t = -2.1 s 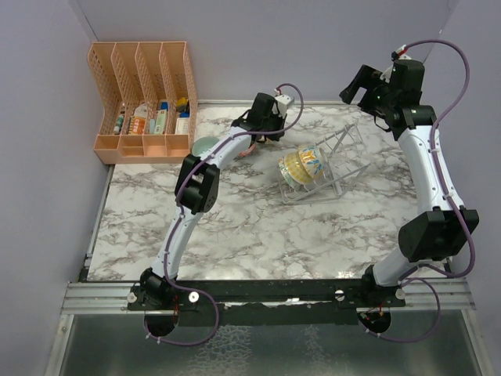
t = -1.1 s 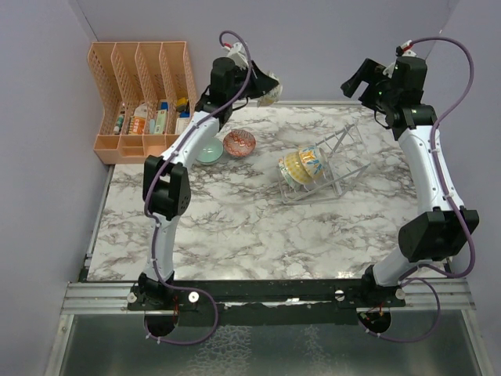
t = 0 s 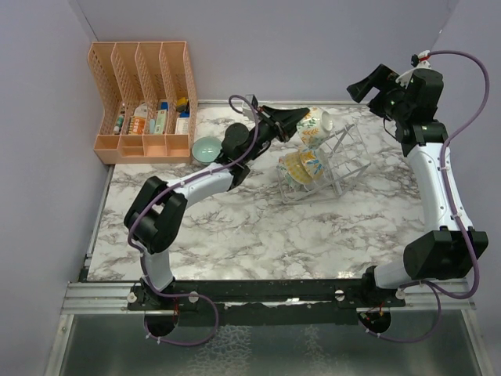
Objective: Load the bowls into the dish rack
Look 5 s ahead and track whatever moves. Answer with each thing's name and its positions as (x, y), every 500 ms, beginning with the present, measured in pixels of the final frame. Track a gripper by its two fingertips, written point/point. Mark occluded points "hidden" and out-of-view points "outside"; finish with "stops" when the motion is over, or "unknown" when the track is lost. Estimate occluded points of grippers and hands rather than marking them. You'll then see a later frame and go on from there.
white bowl with orange flowers: (315, 127) (319, 136) (320, 143) (322, 146) (325, 147) (325, 150) (325, 151) (325, 153) stops
robot's left gripper: (307, 109)/(307, 108) (309, 123)/(309, 123) (315, 128)/(314, 127) (316, 131)/(316, 130) (321, 131)/(321, 130) (323, 138)/(323, 136) (324, 138)/(324, 133) (322, 140)/(324, 131) (319, 143)/(325, 129) (315, 144)/(327, 127) (308, 145)/(322, 130)

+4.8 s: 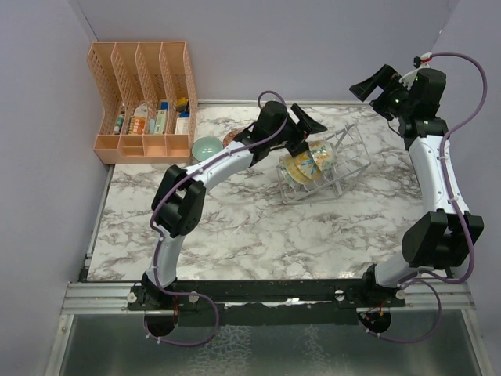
robot's left gripper: (312, 146)/(325, 130) (306, 145)/(321, 131) (298, 146)/(316, 133) (287, 145)/(307, 133) (285, 148)/(304, 137) (294, 148)/(312, 137) (295, 150)/(313, 138) (295, 149)/(312, 138) (292, 146)/(309, 135) (286, 157)/(303, 146) (282, 158)/(299, 146)

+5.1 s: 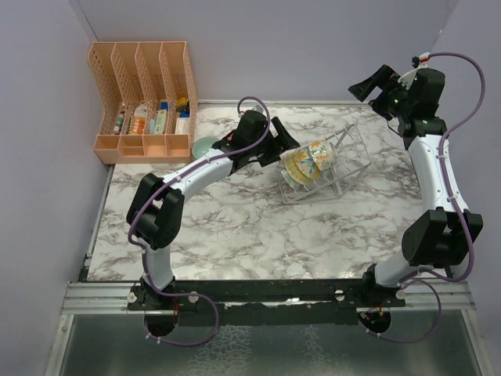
robot's left gripper: (282, 158)/(299, 146) (286, 154)/(304, 142) (286, 157)/(305, 146) (283, 159)/(302, 149) (284, 159)/(303, 149) (289, 156)/(308, 146) (292, 154)/(310, 144) (290, 154)/(309, 144) (282, 147)/(300, 136) (247, 135)/(270, 126) (236, 139)/(259, 143)

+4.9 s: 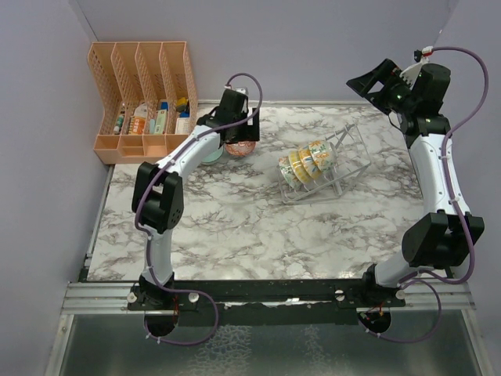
blue zigzag bowl with red interior: (240, 143) (240, 143) (240, 143) (242, 135) (269, 118) (312, 116) (336, 129) (341, 132) (343, 135) (342, 140) (342, 143)
robot's left gripper: (234, 137)/(257, 137) (244, 137)/(262, 143) (249, 147)/(254, 148) (250, 144)/(251, 145) (278, 86)/(279, 85) (313, 99)/(313, 98) (333, 112)/(333, 111) (338, 114)/(338, 113) (339, 116)/(339, 115) (338, 123)/(338, 122) (339, 127)/(340, 125)
robot's right gripper: (349, 82)/(366, 95) (348, 84)/(365, 97) (347, 86)/(363, 99) (350, 76)/(367, 89) (357, 59)/(373, 73) (367, 52)/(380, 68) stops

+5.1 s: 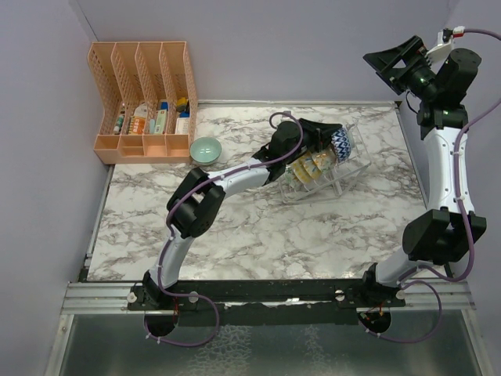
blue zigzag bowl with red interior: (342, 144) (341, 144) (335, 149) stops
robot's left gripper: (339, 128)/(339, 125) (340, 129)/(340, 123) (334, 137)/(335, 129) (328, 140)/(332, 130) (319, 138)/(324, 127) (305, 136)/(311, 125) (246, 124)/(263, 112) (212, 146)/(229, 145) (207, 150)/(218, 152) (207, 154)/(218, 157) (210, 148)/(225, 152)
robot's right gripper: (366, 56)/(378, 71) (365, 58)/(377, 72) (364, 60)/(375, 74) (362, 63)/(374, 77) (362, 63)/(373, 77) (362, 65)/(373, 79) (361, 66)/(373, 80) (361, 67)/(372, 81) stops

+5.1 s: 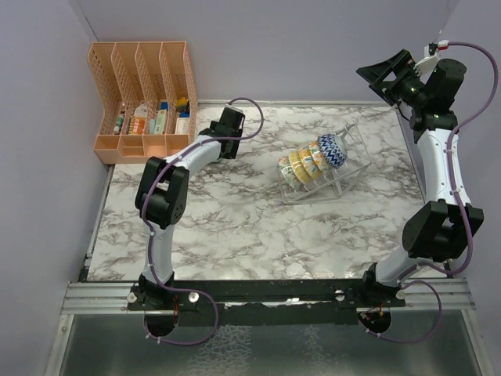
mint green bowl: (211, 151) (210, 152) (208, 154) (213, 154) hidden hidden hidden (214, 140) (210, 139) hidden hidden
robot's left gripper: (211, 148)/(226, 152) (199, 143)/(214, 146) (201, 134)/(216, 137) (212, 148)/(229, 151) (223, 150)/(239, 154) (223, 141)/(239, 148) (221, 148)/(233, 155) (222, 152)/(227, 155) (223, 149)/(223, 149) (226, 142)/(227, 142) (250, 152)/(252, 153)
robot's right gripper: (359, 70)/(370, 84) (359, 70)/(370, 84) (359, 71)/(370, 85) (358, 73)/(369, 87) (357, 75)/(368, 89) (357, 75)/(368, 89) (356, 77)/(367, 91) stops

